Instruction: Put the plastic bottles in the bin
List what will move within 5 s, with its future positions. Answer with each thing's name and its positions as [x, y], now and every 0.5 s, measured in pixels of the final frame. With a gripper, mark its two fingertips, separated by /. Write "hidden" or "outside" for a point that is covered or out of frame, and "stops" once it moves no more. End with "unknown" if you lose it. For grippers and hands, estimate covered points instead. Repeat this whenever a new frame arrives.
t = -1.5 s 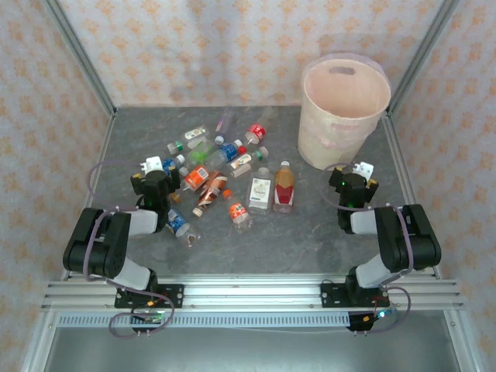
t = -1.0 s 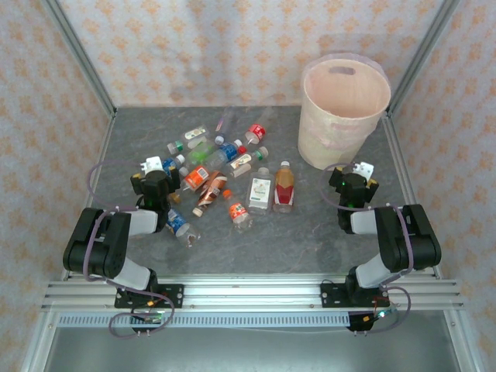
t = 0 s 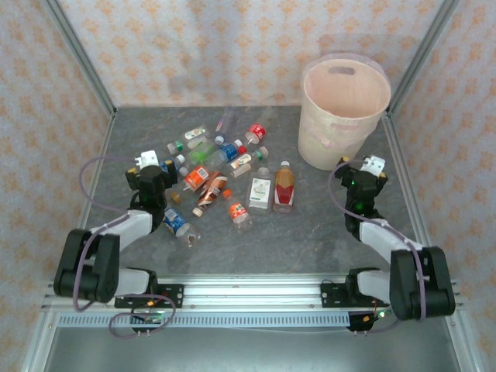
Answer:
amber tea bottle with red label: [284, 188] [284, 188] [284, 188] [284, 187] [285, 187] [288, 187] [281, 140] [332, 59] [330, 90] hidden hidden
robot's left gripper: [137, 169]/[165, 163] [137, 174]/[160, 157] [145, 206]/[165, 185] [145, 217]/[164, 195] [146, 220]/[165, 199] [146, 221]/[165, 200] [146, 222]/[165, 200] [147, 223]/[166, 200] [150, 227]/[169, 205] stops
robot's right gripper: [348, 160]/[375, 171] [311, 165]/[332, 176] [277, 181]/[300, 188] [279, 183]/[302, 189] [273, 182]/[296, 189] [282, 189]/[301, 195] [275, 147]/[291, 148] [323, 71]/[342, 74] [320, 98]/[337, 102] [313, 98]/[333, 104] [325, 85]/[354, 93]

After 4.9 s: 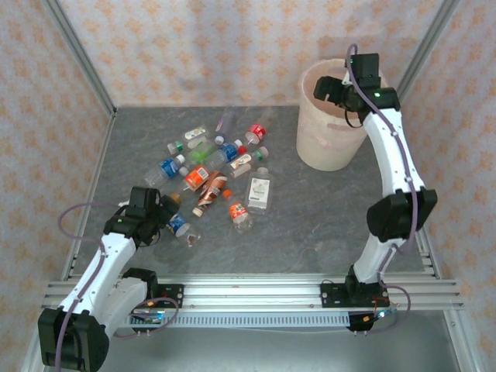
clear bottle with blue cap and label: [179, 226] [179, 226] [179, 226] [179, 226] [177, 222] [192, 183] [227, 154] [245, 143] [255, 139] [288, 120] [327, 76]
robot's left gripper: [153, 229]/[171, 208] [151, 231]/[169, 208] [150, 219]/[167, 199] [155, 218]/[168, 201] [156, 213]/[166, 201] [167, 163]/[179, 153] [233, 128]/[246, 124] [244, 121]/[256, 118] [239, 120]/[260, 114] [181, 133]/[208, 121] [164, 173]/[192, 163]
robot's right gripper: [321, 89]/[347, 97] [300, 118]/[328, 117] [277, 149]/[301, 142] [278, 153]/[302, 146] [278, 157]/[303, 151] [265, 160]/[286, 158] [238, 160]/[251, 155] [234, 162]/[250, 160] [240, 158]/[250, 156] [276, 141]/[289, 140] [317, 82]/[331, 83]

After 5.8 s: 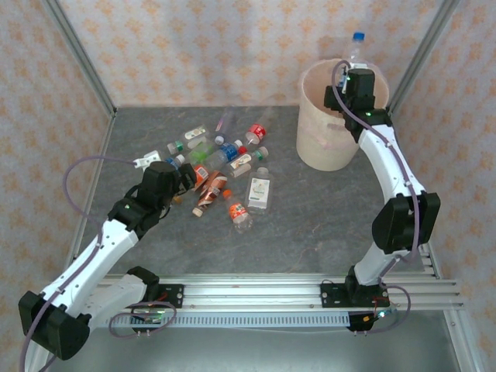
clear bottle with blue cap and label: [350, 71] hidden hidden hidden [333, 118] stops
square clear bottle with white label: [260, 191] [260, 191] [260, 191] [260, 191] [259, 192] [259, 192] [260, 192] [263, 168] [284, 114] [336, 62] [341, 73]
robot's left gripper: [159, 181]/[186, 169] [158, 187]/[185, 174] [161, 192]/[188, 180] [163, 192]/[189, 179] [165, 190]/[190, 177] [166, 191]/[191, 177] [167, 191]/[192, 178] [166, 190]/[191, 176] [179, 181]/[204, 169] [187, 179]/[212, 169] [182, 182]/[208, 172]
robot's right gripper: [333, 91]/[355, 93] [331, 94]/[362, 97] [324, 86]/[355, 93] [271, 132]/[300, 132] [258, 170]/[284, 177] [249, 184]/[275, 188] [249, 189]/[273, 191] [255, 168]/[276, 168] [265, 119]/[290, 114] [324, 64]/[350, 65] [340, 81]/[365, 82]

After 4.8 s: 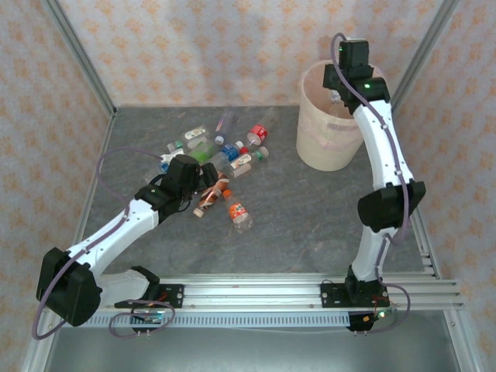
square clear bottle with white label: [341, 73] hidden [348, 113] hidden hidden hidden hidden hidden hidden hidden hidden
brown coffee bottle: [212, 193] [212, 193] [212, 193] [212, 193] [212, 193] [212, 193] [213, 193] [213, 193] [219, 190] [231, 181] [242, 172]
robot's left gripper: [184, 181]/[210, 171] [180, 183]/[206, 173] [179, 183]/[205, 172] [175, 182]/[201, 170] [166, 184]/[191, 169] [164, 186]/[190, 172] [191, 195]/[211, 194] [194, 209]/[211, 211] [203, 209]/[212, 211] [208, 199]/[216, 200] [241, 190]/[247, 192]
robot's right gripper: [334, 73]/[359, 74] [356, 87]/[382, 89] [354, 89]/[384, 91] [354, 83]/[387, 89] [328, 112]/[357, 120] [305, 149]/[324, 153] [289, 167]/[306, 171] [291, 166]/[309, 169] [291, 166]/[310, 169] [289, 165]/[307, 170] [261, 161]/[275, 161]

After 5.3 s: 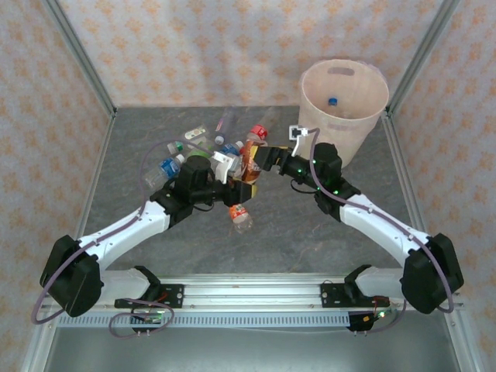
brown coffee bottle: [250, 167] [261, 160] [273, 154] [294, 138] [317, 119] [340, 101] hidden hidden hidden hidden hidden
robot's left gripper: [250, 185]/[255, 188] [255, 186]/[260, 188] [244, 177]/[262, 185] [200, 171]/[225, 171] [184, 175]/[211, 170] [183, 178]/[210, 173] [182, 182]/[209, 176] [176, 187]/[202, 177] [169, 192]/[195, 180] [166, 196]/[192, 182] [163, 197]/[187, 182]
robot's right gripper: [252, 149]/[267, 149] [250, 152]/[259, 153] [263, 144]/[273, 145] [294, 111]/[306, 112] [328, 70]/[342, 73] [345, 74]/[361, 75] [330, 104]/[353, 102] [327, 99]/[354, 102] [286, 122]/[314, 122] [240, 179]/[266, 174] [224, 217]/[248, 206]

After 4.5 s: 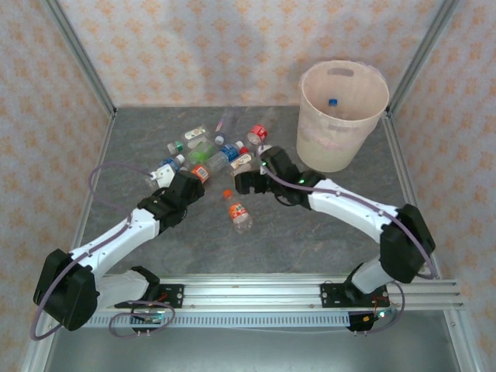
small bottle with orange cap and label: [238, 212] [237, 212] [243, 211] [247, 210] [246, 210] [246, 210] [248, 209] [248, 209] [248, 210] [265, 163] [309, 101]
robot's left gripper: [166, 196]/[192, 182] [163, 197]/[187, 182] [162, 197]/[186, 182] [164, 199]/[188, 184] [175, 187]/[199, 174] [174, 184]/[199, 171] [174, 184]/[199, 172] [166, 192]/[191, 178] stops
robot's right gripper: [240, 180]/[265, 175] [224, 217]/[248, 206] [233, 213]/[250, 205] [242, 200]/[257, 195] [260, 173]/[275, 169] [289, 122]/[305, 121] [324, 85]/[340, 89] [244, 166]/[268, 161] [237, 217]/[258, 208] [248, 193]/[261, 188] [302, 107]/[318, 107]

